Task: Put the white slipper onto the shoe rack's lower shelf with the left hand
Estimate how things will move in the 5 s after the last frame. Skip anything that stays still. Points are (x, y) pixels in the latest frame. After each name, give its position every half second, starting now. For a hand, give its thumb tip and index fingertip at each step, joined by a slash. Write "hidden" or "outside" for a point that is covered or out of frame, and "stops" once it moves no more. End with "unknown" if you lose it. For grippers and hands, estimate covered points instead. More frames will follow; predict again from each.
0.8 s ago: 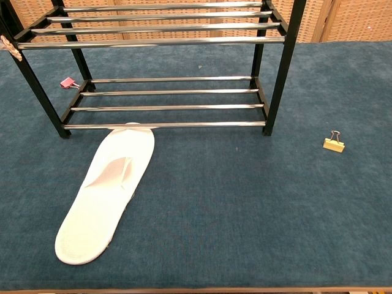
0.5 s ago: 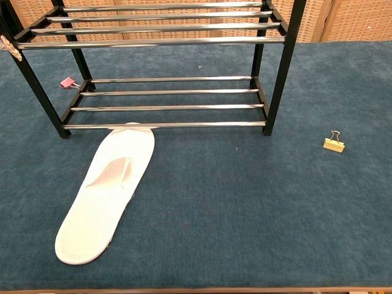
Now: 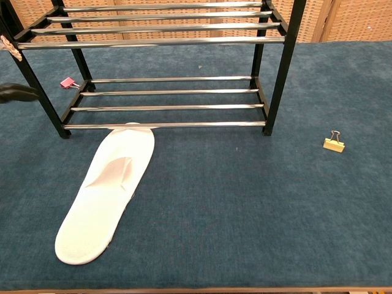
white slipper: (105, 194) (105, 194) (105, 194) (110, 195) (112, 197) (110, 202) (110, 209) (103, 200) (118, 165) (126, 148) (128, 135)
left robot hand: (0, 168)/(39, 97) (74, 176)/(113, 103) (116, 177)/(150, 120) (127, 166)/(148, 143) (130, 160)/(140, 156) (126, 162)/(132, 164) (118, 165)/(126, 169) (108, 154)/(116, 157) (123, 124)/(131, 127) (133, 112)/(140, 114) (140, 102)/(145, 105)

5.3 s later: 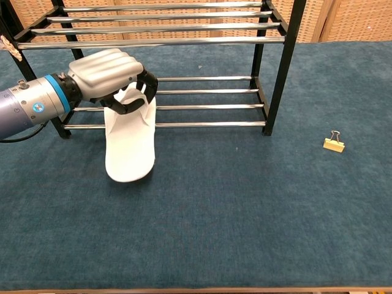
white slipper: (130, 130) (135, 123) (138, 116) (138, 112) stops
left robot hand: (143, 100)/(149, 103) (149, 94)/(154, 96) (151, 89)/(156, 91) (152, 87)/(159, 86) (149, 95)/(165, 82) (146, 105)/(167, 83) (159, 115)/(182, 92) (173, 139)/(201, 113) (151, 181)/(192, 143) (18, 185)/(67, 137) outside

